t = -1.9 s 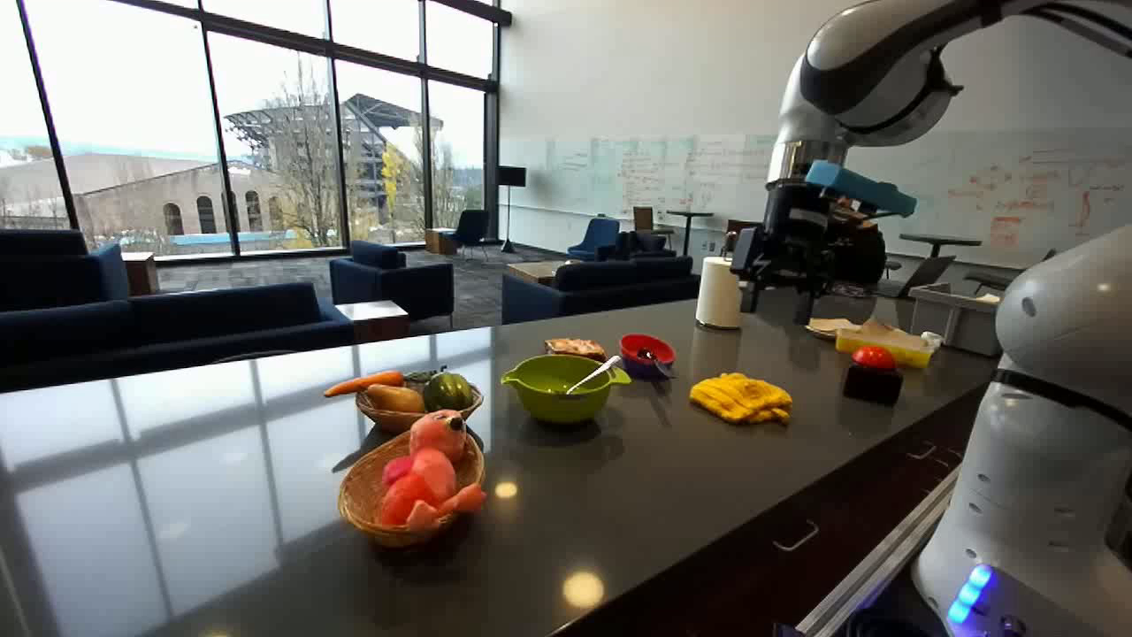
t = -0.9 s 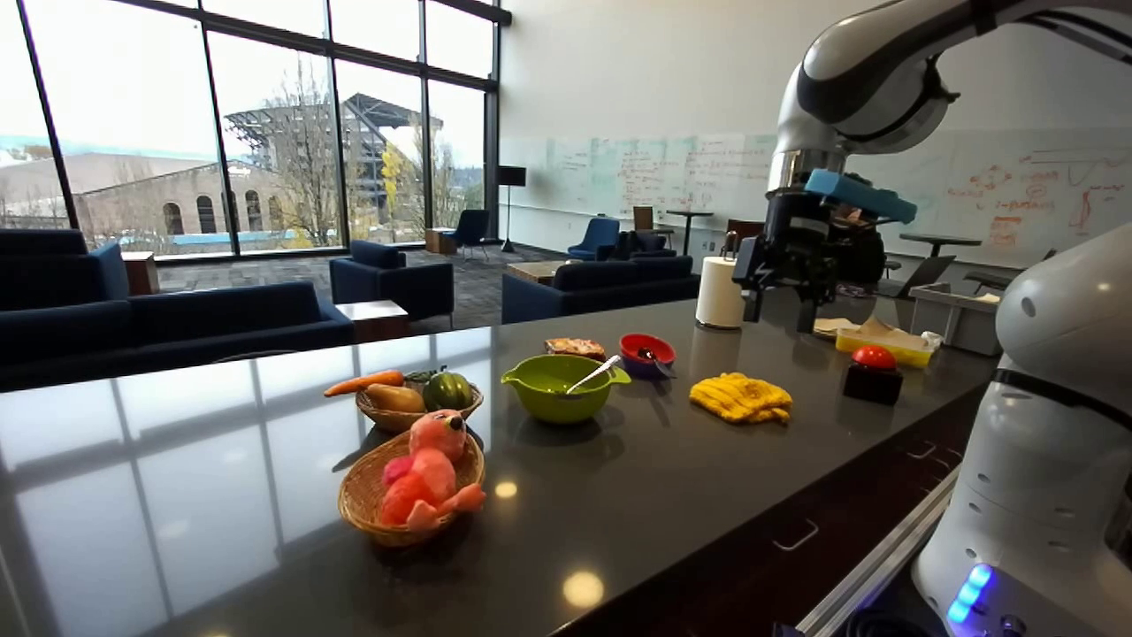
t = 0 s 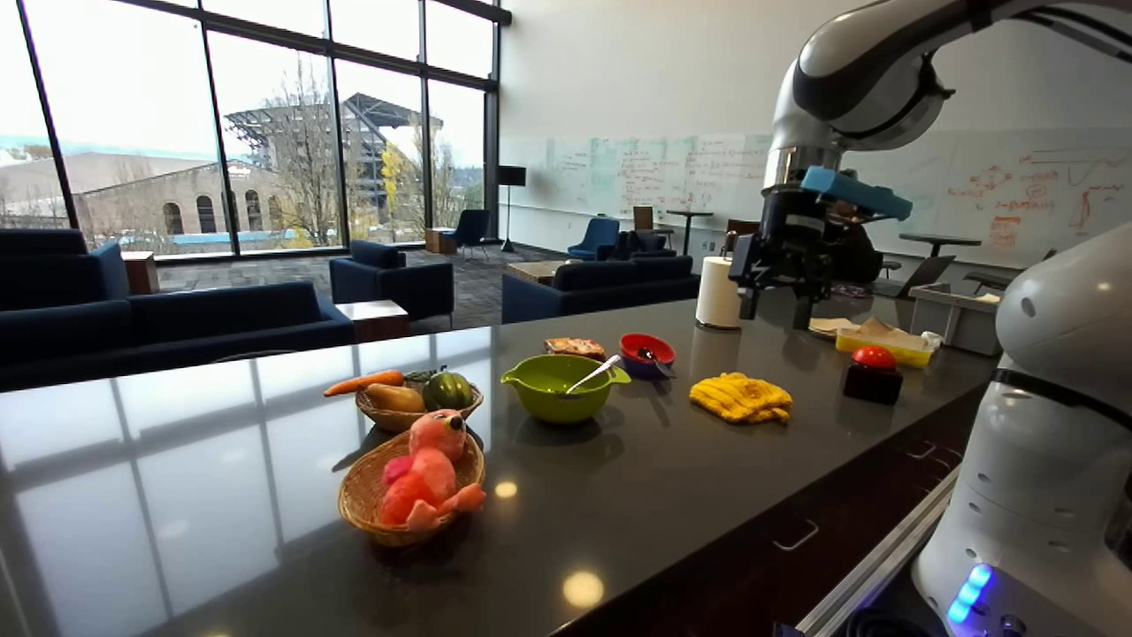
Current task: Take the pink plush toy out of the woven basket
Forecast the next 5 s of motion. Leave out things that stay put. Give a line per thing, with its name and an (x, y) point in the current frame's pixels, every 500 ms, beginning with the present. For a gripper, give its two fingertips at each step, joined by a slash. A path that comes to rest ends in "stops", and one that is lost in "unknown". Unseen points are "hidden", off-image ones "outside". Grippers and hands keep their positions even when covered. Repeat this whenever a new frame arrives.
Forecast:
pink plush toy: (428, 472) (428, 472) (428, 472) (428, 472) (428, 472) (428, 472) (428, 472) (428, 472) (429, 475) (430, 472) (422, 446)
gripper: (797, 332)/(748, 322) (756, 344)/(710, 339) (672, 352)/(627, 350) (575, 362)/(527, 358) (515, 383)/(462, 376) (479, 398)/(419, 391) (456, 437)/(393, 439) (455, 462)/(394, 473) (453, 463)/(398, 480) (442, 473)/(411, 484) (422, 439)/(406, 444)

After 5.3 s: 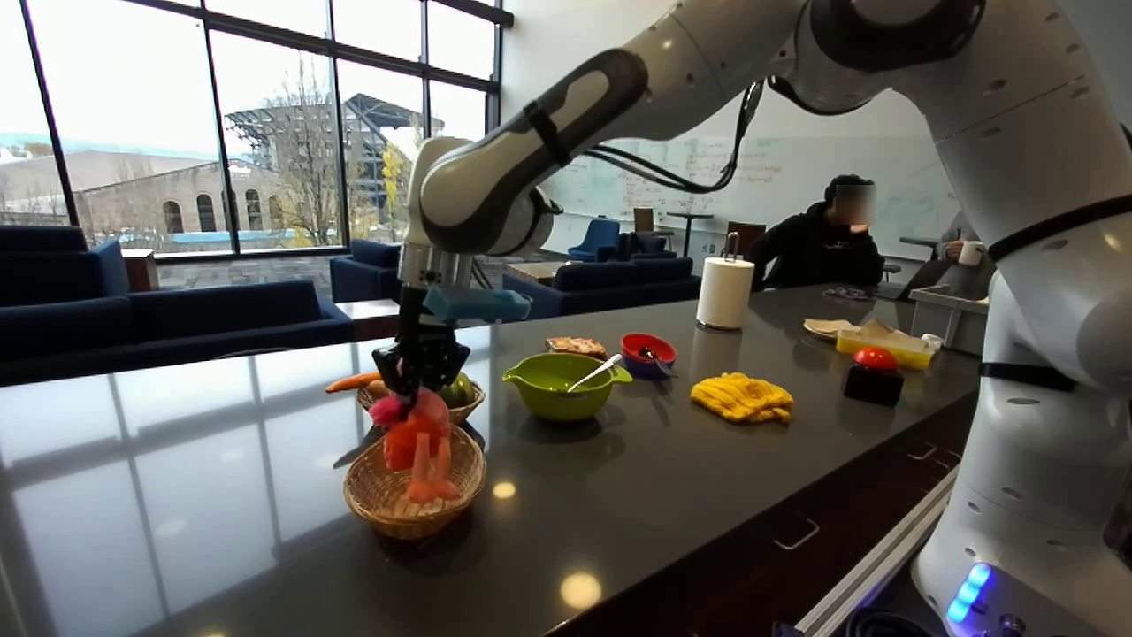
pink plush toy: (417, 432) (432, 384) (488, 354) (564, 330) (629, 317) (673, 304) (700, 281) (715, 262) (726, 249) (737, 237) (745, 234)
gripper: (424, 418)/(410, 421) (439, 369)/(425, 371) (489, 338)/(477, 340) (568, 314)/(558, 316) (635, 303)/(625, 306) (679, 294)/(669, 297) (705, 271)/(695, 273) (722, 246)/(712, 248) (736, 229)/(725, 230) (748, 219)/(737, 220) (757, 228)/(746, 228)

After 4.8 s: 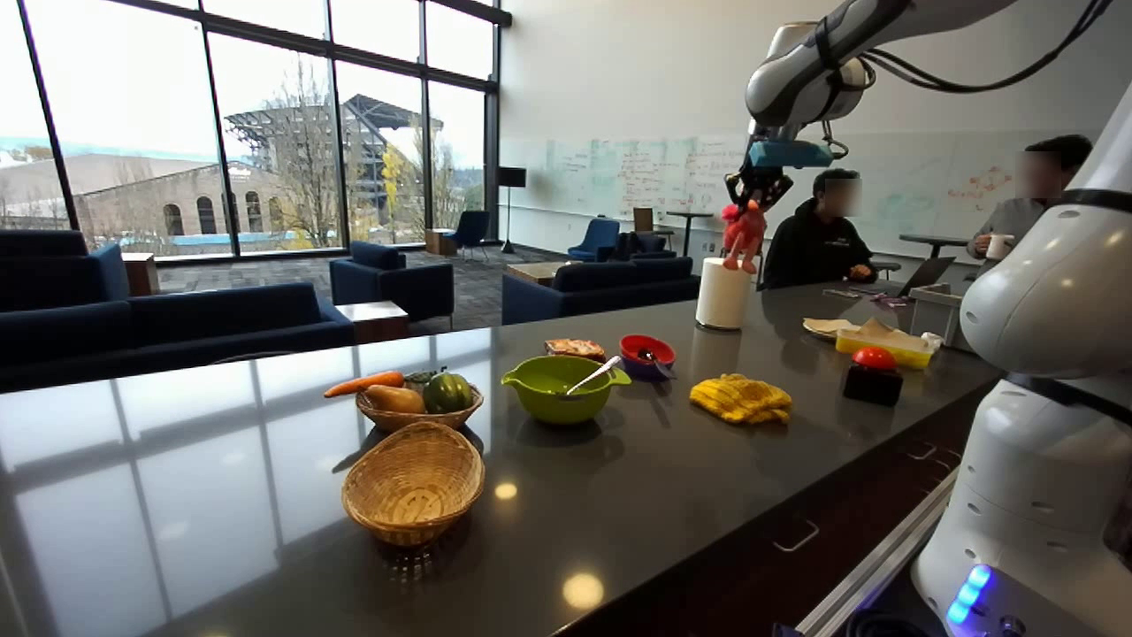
pink plush toy: (743, 232) (748, 237) (746, 234) (746, 234) (746, 234) (746, 234) (742, 244) (735, 259) (736, 276) (742, 294) (744, 311)
gripper: (753, 223)/(742, 223) (758, 227)/(747, 227) (756, 224)/(745, 224) (756, 222)/(746, 222) (756, 222)/(746, 222) (756, 222)/(746, 222) (753, 227)/(743, 227) (741, 246)/(731, 247) (749, 265)/(740, 266) (752, 285)/(743, 286) (750, 298)/(742, 300)

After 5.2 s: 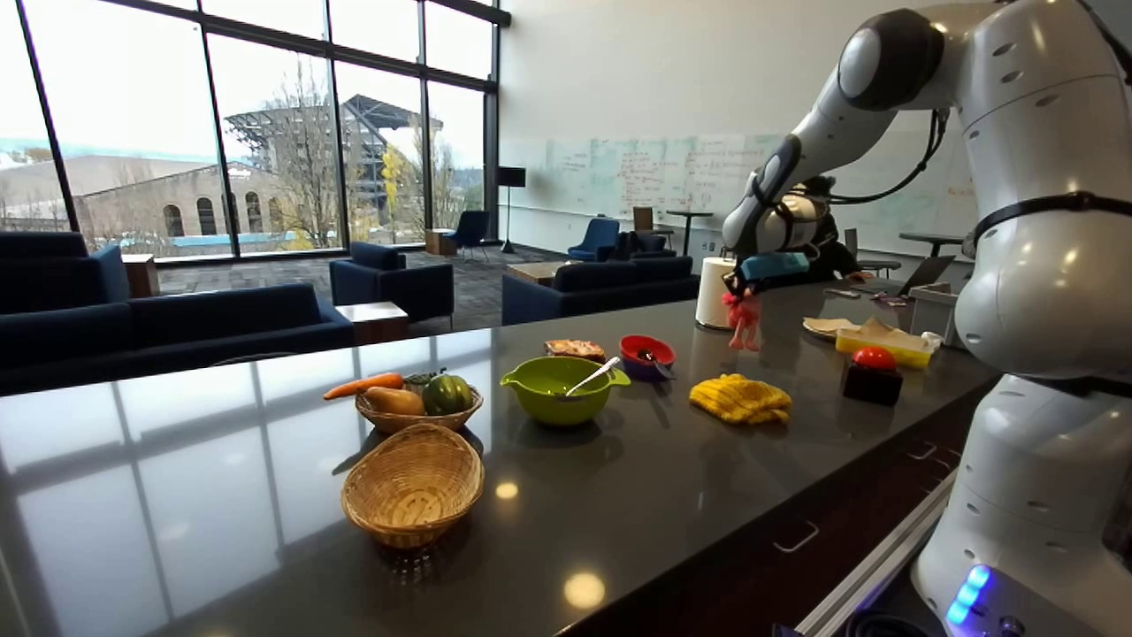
pink plush toy: (743, 317) (740, 332) (730, 341) (721, 349) (718, 354) (718, 356) (720, 355) (733, 355) (745, 355) stops
gripper: (750, 305)/(741, 306) (747, 321)/(738, 323) (738, 334)/(730, 336) (731, 342)/(722, 343) (726, 348)/(717, 350) (726, 348)/(718, 350) (734, 345)/(712, 349) (736, 335)/(704, 341) (732, 316)/(699, 322) (729, 300)/(695, 306) (729, 292)/(695, 300)

